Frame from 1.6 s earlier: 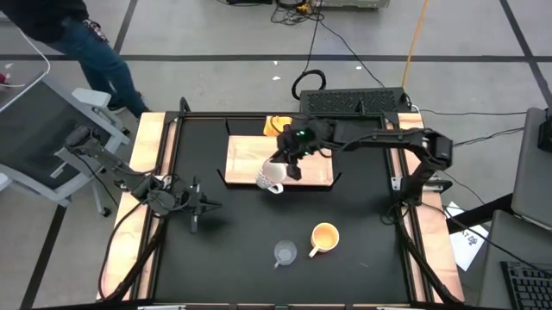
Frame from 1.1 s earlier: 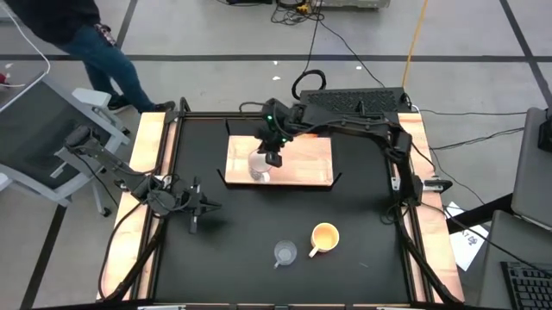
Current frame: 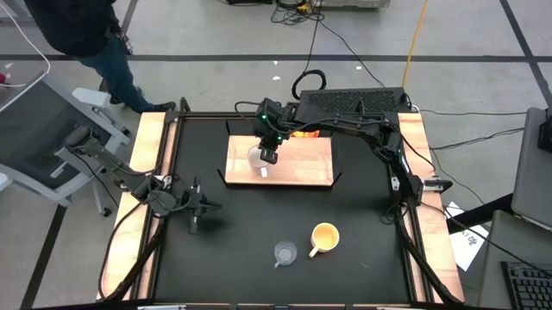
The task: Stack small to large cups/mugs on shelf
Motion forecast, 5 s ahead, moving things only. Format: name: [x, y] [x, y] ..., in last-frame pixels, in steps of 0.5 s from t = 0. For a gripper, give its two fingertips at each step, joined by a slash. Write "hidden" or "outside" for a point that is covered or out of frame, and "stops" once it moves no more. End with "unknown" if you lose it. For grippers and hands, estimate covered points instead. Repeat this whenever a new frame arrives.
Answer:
right gripper: [259, 150]/[258, 147] [258, 151]/[257, 147] [257, 152]/[256, 147] [258, 151]/[257, 144] [263, 148]/[262, 143] [273, 151]/[272, 148] [295, 157]/[294, 155] [307, 183]/[306, 180] [313, 210]/[312, 207] [315, 217]/[315, 214] [325, 210]/[324, 208]

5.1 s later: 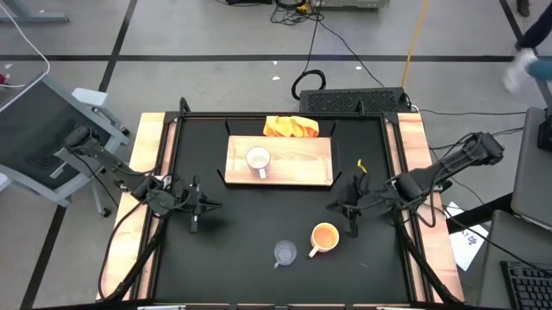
orange mug: [324, 238] [324, 238] [324, 238] [324, 238] [324, 238] [324, 238] [327, 240] [324, 233] [323, 227] [322, 222] [319, 217]
right gripper: [327, 208]/[326, 206] [332, 216]/[330, 212] [333, 223]/[331, 216] [331, 229]/[327, 220] [329, 232]/[325, 222] [328, 234]/[324, 224] [327, 230]/[325, 225] [326, 221]/[324, 218] [326, 215]/[324, 212] [325, 210]/[324, 207] [323, 204]/[322, 201]

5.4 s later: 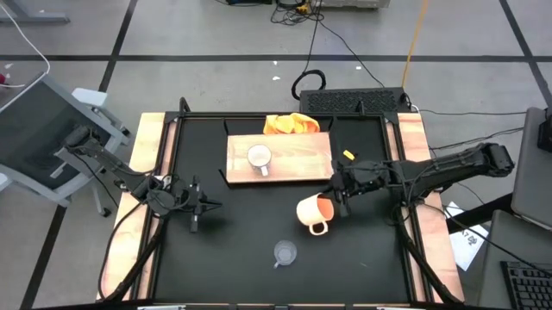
orange mug: [315, 211] [303, 203] [301, 186] [299, 169] [298, 165] stops
right gripper: [318, 197]/[317, 195] [303, 189]/[302, 186] [299, 173]/[298, 171] [296, 158]/[295, 155] [295, 155]/[294, 152] [294, 155]/[293, 152] [294, 155]/[293, 152] [294, 156]/[293, 152] [294, 156]/[293, 152] [293, 157]/[292, 151] [291, 154]/[290, 148]

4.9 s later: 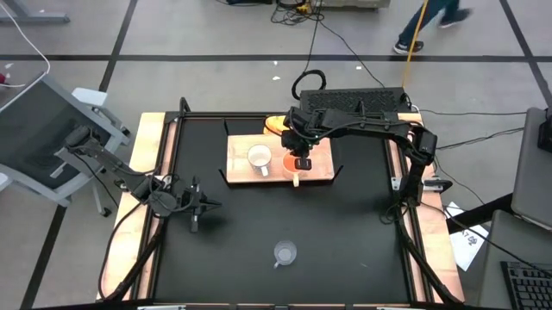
left gripper: [222, 206]/[222, 204] [222, 206]/[222, 204] [222, 205]/[222, 203] [223, 204]/[223, 202] [223, 204]/[223, 202] [223, 204]/[223, 202] [223, 204]/[223, 202] [223, 204]/[223, 202] [223, 205]/[223, 203] [236, 210]/[237, 208] [253, 217]/[254, 214]
right gripper: [291, 156]/[290, 149] [292, 146]/[291, 142] [310, 160]/[310, 157] [323, 197]/[322, 195] [329, 208]/[329, 207] [332, 208]/[332, 207] [336, 208]/[336, 207] [341, 206]/[341, 205] stops

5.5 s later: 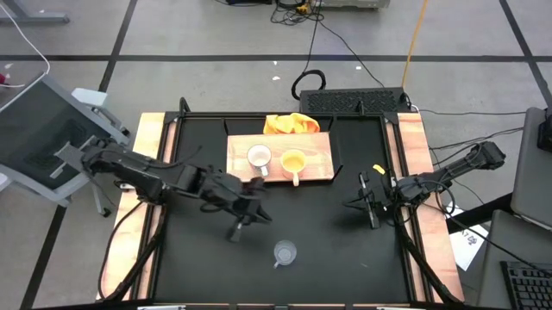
clear plastic cup: [285, 253] [285, 253] [285, 253] [285, 253] [285, 253] [285, 253] [285, 253] [283, 253] [277, 244] [270, 228] [250, 208]
left gripper: [269, 223]/[272, 220] [277, 236]/[282, 232] [272, 244]/[282, 239] [273, 249]/[286, 244] [275, 255]/[289, 249] [276, 257]/[290, 251] [277, 257]/[289, 252] [277, 253]/[283, 250] [273, 241]/[275, 239] [266, 224]/[268, 222] [246, 201]/[248, 199]

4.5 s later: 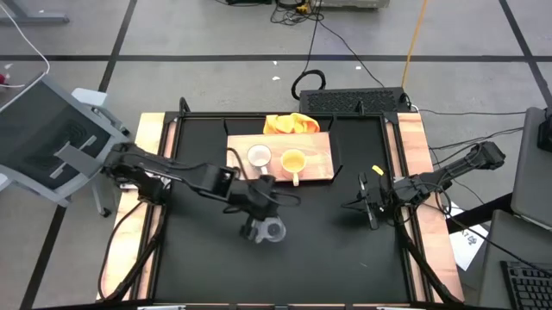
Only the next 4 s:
clear plastic cup: [270, 228] [250, 208] [244, 210] [234, 197] [234, 208] [228, 212] [221, 210] [221, 213] [223, 217]
left gripper: [266, 224]/[268, 222] [246, 201]/[248, 199] [244, 199]/[246, 196] [229, 184]/[230, 182] [230, 196]/[231, 194] [227, 201]/[228, 198] [220, 199]/[222, 197] [221, 203]/[223, 201] [223, 209]/[226, 207]

